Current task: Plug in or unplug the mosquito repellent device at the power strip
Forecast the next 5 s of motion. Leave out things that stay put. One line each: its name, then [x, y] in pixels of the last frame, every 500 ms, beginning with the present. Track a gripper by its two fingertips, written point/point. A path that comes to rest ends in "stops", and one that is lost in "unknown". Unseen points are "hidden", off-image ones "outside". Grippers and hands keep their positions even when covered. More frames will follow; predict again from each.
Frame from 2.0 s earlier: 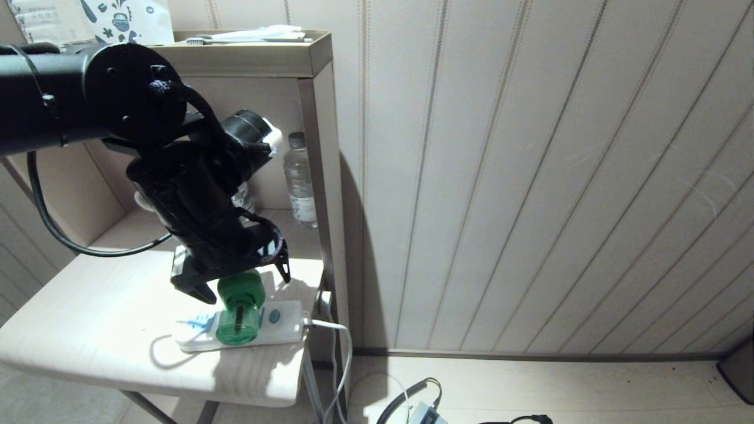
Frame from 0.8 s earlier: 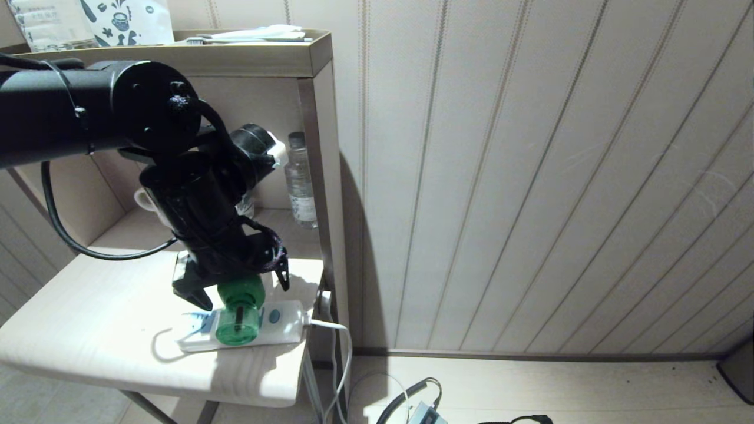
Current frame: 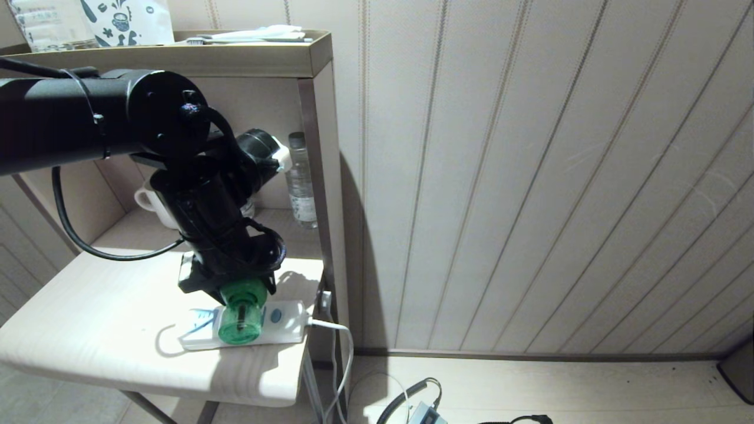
robot's left gripper: [231, 299]/[271, 289] [230, 298]/[270, 288] [224, 294]/[265, 283] [226, 294]/[267, 283] [227, 294]/[267, 283] [227, 295]/[268, 284] [232, 297]/[272, 287] [240, 299]/[280, 289] [245, 301]/[285, 291] stops
robot's right gripper: outside outside outside outside outside outside [455, 276]/[457, 275] [363, 300]/[364, 299] [325, 313]/[327, 312] [304, 324]/[306, 323] [289, 331]/[291, 331]

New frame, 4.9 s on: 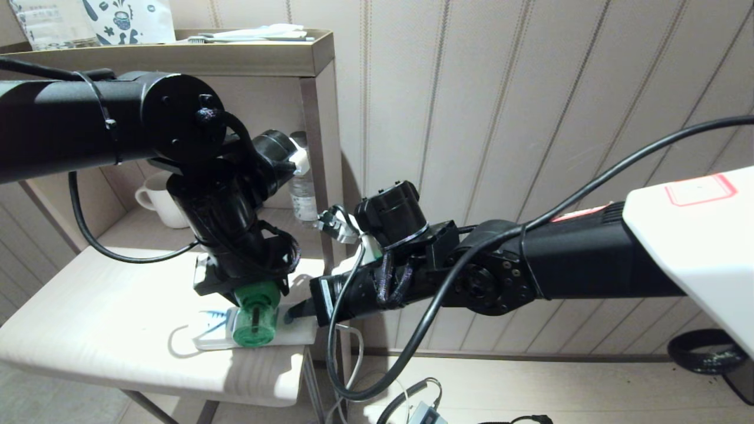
green mosquito repellent device: [257, 311] [258, 310] [259, 309] [260, 307] [262, 306] [263, 305] [262, 303] [259, 297] [252, 289] [239, 280] [228, 275]
robot's left gripper: [249, 301]/[288, 292] [251, 301]/[289, 291] [251, 300]/[290, 291] [253, 299]/[291, 289] [256, 299]/[294, 290] [256, 297]/[294, 289] [251, 289]/[289, 281] [247, 283]/[285, 274] [238, 274]/[277, 265] [225, 262]/[265, 254] [217, 258]/[259, 249]
robot's right gripper: [291, 327]/[293, 327] [284, 338]/[286, 337] [277, 329]/[279, 329] [288, 330]/[290, 329] [290, 330]/[292, 330] [295, 337]/[297, 336] [300, 344]/[301, 344] [300, 347]/[301, 347] [299, 347]/[301, 347] [299, 345]/[300, 344] [299, 332]/[300, 332]

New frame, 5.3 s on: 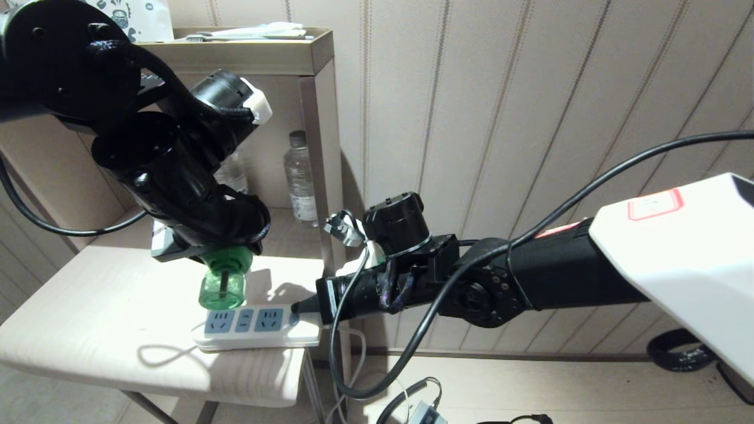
green mosquito repellent device: [226, 273] [221, 271] [206, 268] [175, 265] [156, 259] [153, 258] [159, 257] [157, 286] [151, 318] [115, 309] [82, 298]
robot's left gripper: [215, 257]/[257, 248] [211, 254]/[254, 245] [197, 253]/[242, 242] [170, 247]/[219, 233] [152, 237]/[203, 222] [151, 238]/[202, 223] [160, 231]/[209, 216] [159, 266]/[208, 254] [158, 299]/[206, 289] [98, 274]/[151, 263] [65, 265]/[115, 258]
robot's right gripper: [296, 323]/[297, 323] [294, 302]/[296, 301] [361, 266]/[363, 265] [585, 231]/[586, 230] outside outside outside stops

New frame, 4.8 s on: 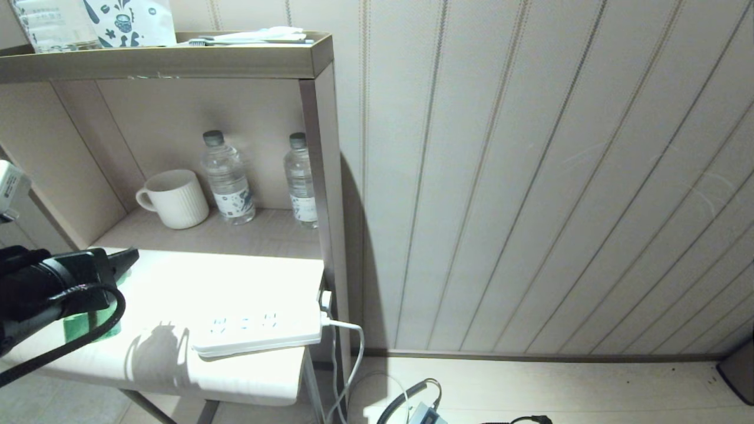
green mosquito repellent device: [94, 304] [65, 289] [54, 269] [86, 279] [106, 261] [123, 256] [130, 254] stops
robot's left gripper: [81, 260]/[133, 251] [52, 255]/[97, 249] [28, 243]/[75, 233] [63, 260]/[104, 249] [81, 235]/[120, 224] [107, 238]/[143, 228] [112, 241]/[148, 230] [97, 241]/[152, 223] [73, 235]/[144, 214] [30, 242]/[74, 232] outside

